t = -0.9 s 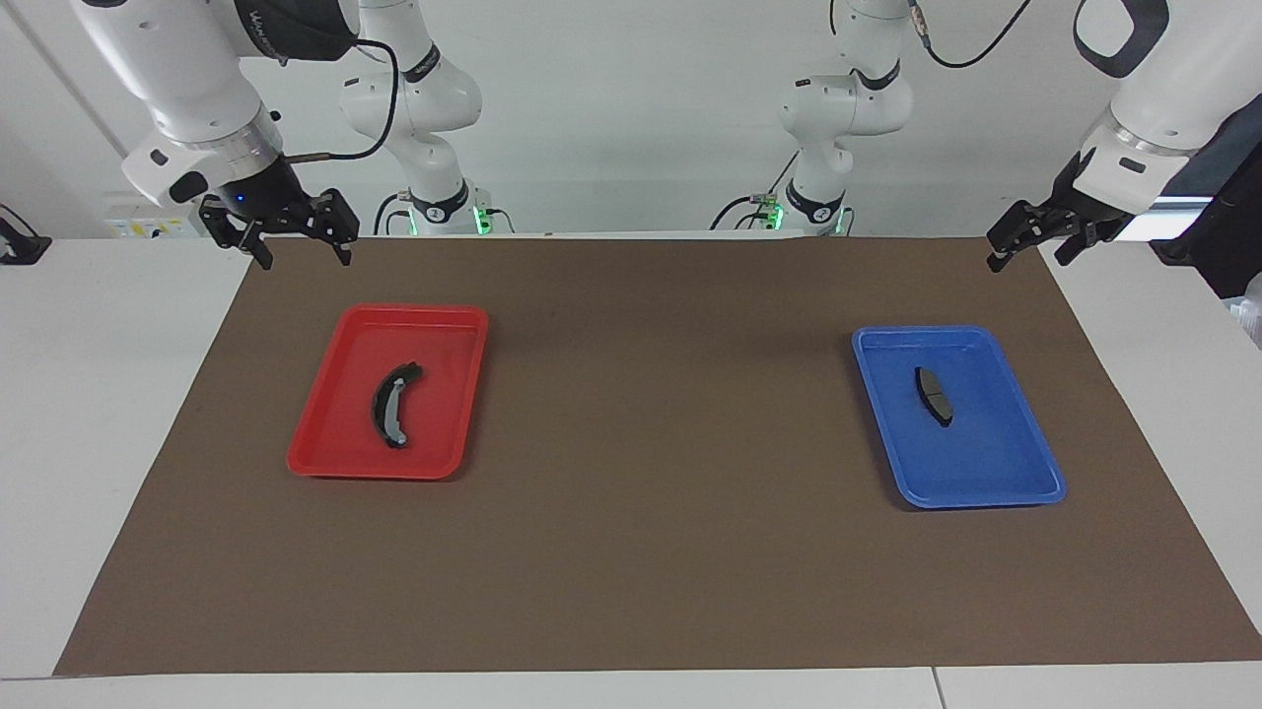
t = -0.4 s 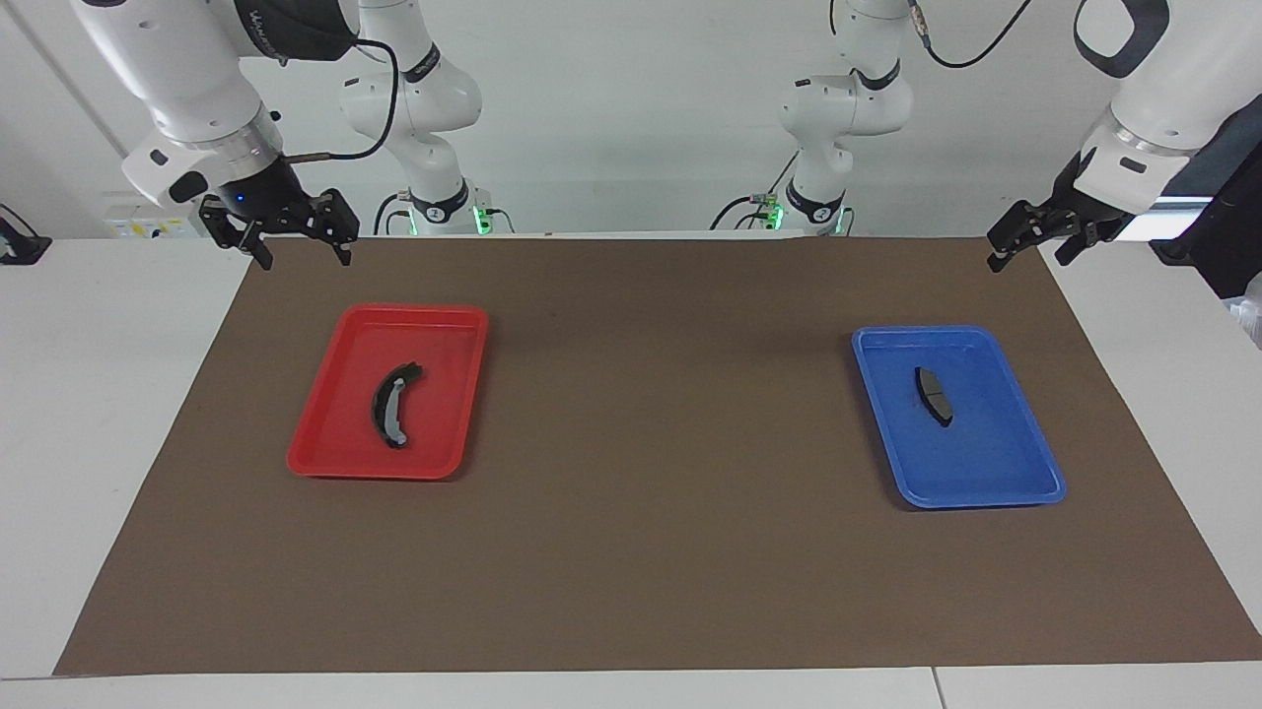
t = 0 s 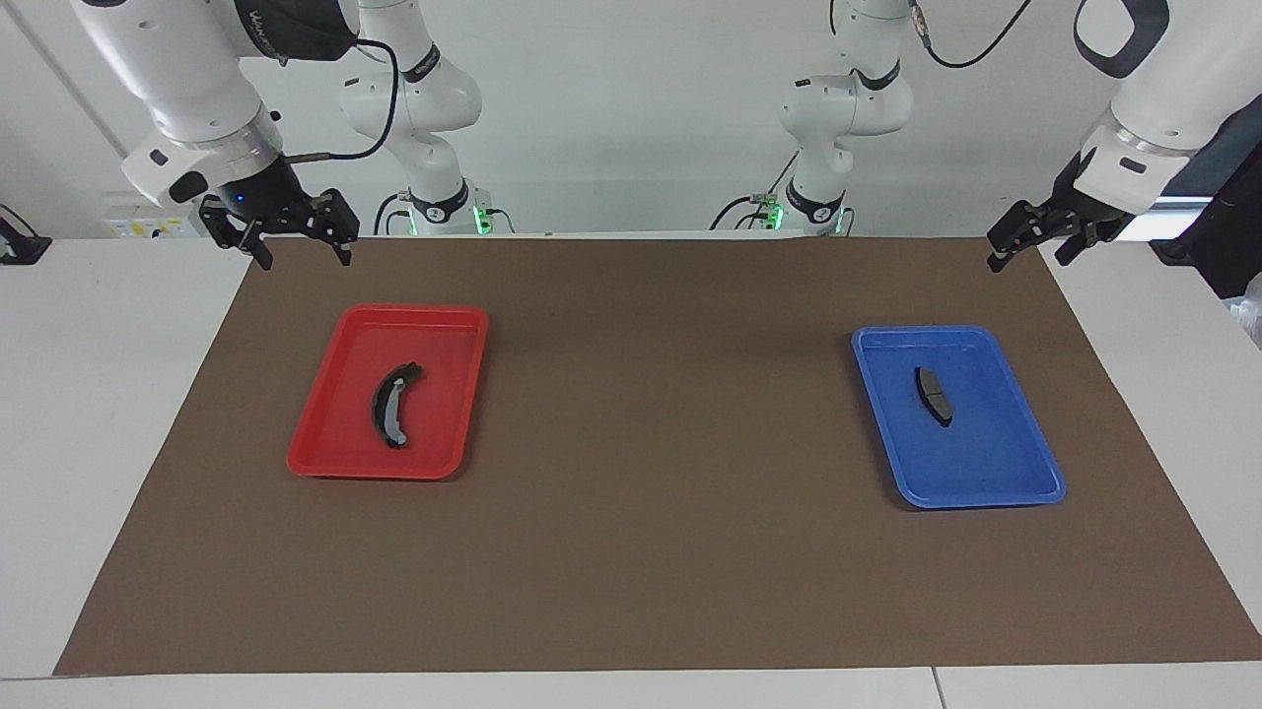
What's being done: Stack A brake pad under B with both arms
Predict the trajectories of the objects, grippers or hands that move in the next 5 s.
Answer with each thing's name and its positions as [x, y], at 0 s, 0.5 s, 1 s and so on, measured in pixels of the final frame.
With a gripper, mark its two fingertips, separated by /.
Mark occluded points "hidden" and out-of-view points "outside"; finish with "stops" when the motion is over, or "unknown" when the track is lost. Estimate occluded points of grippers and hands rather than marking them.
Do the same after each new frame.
small dark brake pad: [933, 396] [933, 396] [933, 396] [933, 396] [933, 396] [933, 396] [928, 394] [876, 383] [798, 380] [714, 390] [687, 396]
robot's left gripper: [999, 266]/[1062, 259] [996, 267]/[1059, 260] [979, 308]/[1038, 301] [932, 369]/[985, 365] [914, 395]/[961, 391] [916, 395]/[954, 392] [931, 398]/[951, 395] [921, 377]/[943, 375] [776, 374]/[799, 374] [691, 387]/[713, 387] [671, 391]/[692, 392]
robot's right gripper: [270, 263]/[343, 260] [270, 263]/[343, 260] [270, 263]/[343, 260] [270, 263]/[343, 260] [270, 263]/[343, 260] [270, 263]/[343, 260] [270, 263]/[343, 260] [270, 263]/[343, 260] [273, 264]/[346, 260] [346, 355]/[409, 348] [360, 409]/[416, 406]

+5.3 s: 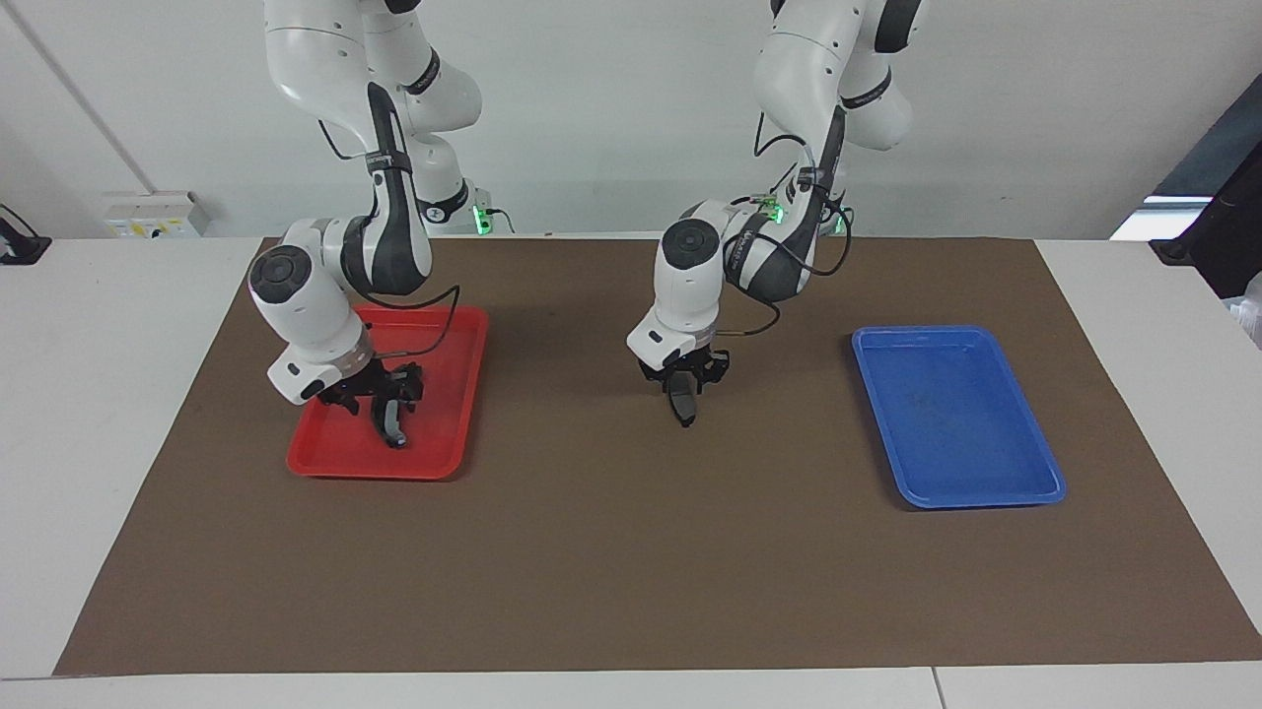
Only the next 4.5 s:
curved black-grey brake pad: [394, 406] [394, 406] [400, 402] [562, 390] [652, 397] [674, 396] stops
robot's left gripper: [664, 389]/[695, 390] [674, 394]/[727, 393] [769, 395]/[825, 391] [896, 375]/[955, 372] [986, 329]/[1047, 326] [1005, 308]/[1066, 305] [1006, 288]/[1066, 283] [1001, 289]/[1062, 284] [1007, 287]/[1070, 283] [1003, 274]/[1068, 272]
robot's right gripper: [357, 411]/[409, 409] [367, 411]/[403, 410] [380, 407]/[405, 404] [555, 387]/[580, 382] [632, 411]/[655, 406] [651, 406]/[674, 401] [660, 400]/[683, 395] [643, 401]/[693, 392] [409, 343]/[474, 351] [255, 244]/[321, 250]

